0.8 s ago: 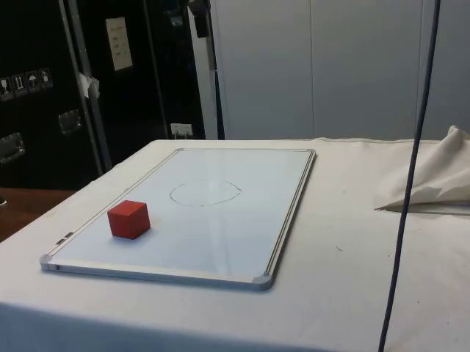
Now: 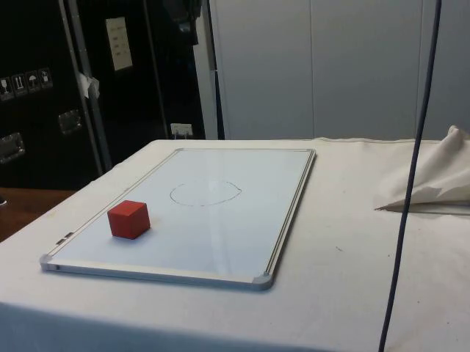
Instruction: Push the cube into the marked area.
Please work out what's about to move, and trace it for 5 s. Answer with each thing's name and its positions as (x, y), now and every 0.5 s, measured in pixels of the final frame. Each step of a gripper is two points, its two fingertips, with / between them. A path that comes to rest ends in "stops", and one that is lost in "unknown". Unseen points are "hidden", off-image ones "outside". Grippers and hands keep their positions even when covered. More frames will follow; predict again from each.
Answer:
red cube: (128, 219) (128, 219) (128, 219) (128, 219) (128, 219) (128, 219) (128, 219) (128, 219) (130, 219) (135, 213) (141, 205)
robot gripper: (189, 45)/(192, 44) (166, 48)/(169, 47) (143, 71)/(146, 70) (120, 108)/(123, 106) (98, 144)/(101, 143) (98, 174)/(101, 173) (98, 204)/(101, 203) (105, 225)/(108, 224) (114, 225)/(116, 224) (120, 219)/(123, 217) (126, 212)/(129, 210)

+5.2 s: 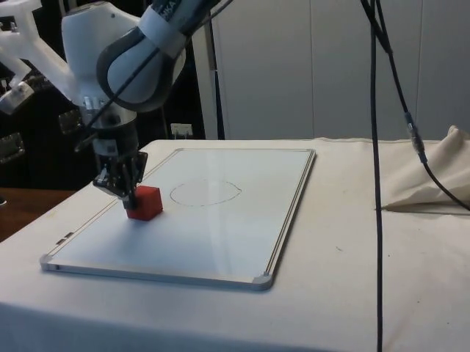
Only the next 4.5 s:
red cube: (143, 202) (149, 198) (159, 191) (168, 187) (176, 186) (183, 187) (190, 187) stops
robot gripper: (128, 209)/(131, 208) (130, 204)/(133, 202) (140, 197)/(143, 195) (151, 193)/(154, 191) (156, 187)/(159, 185) (160, 181)/(163, 179) (164, 174)/(167, 173) (158, 164)/(160, 162) (149, 152)/(152, 151) (142, 143)/(145, 142)

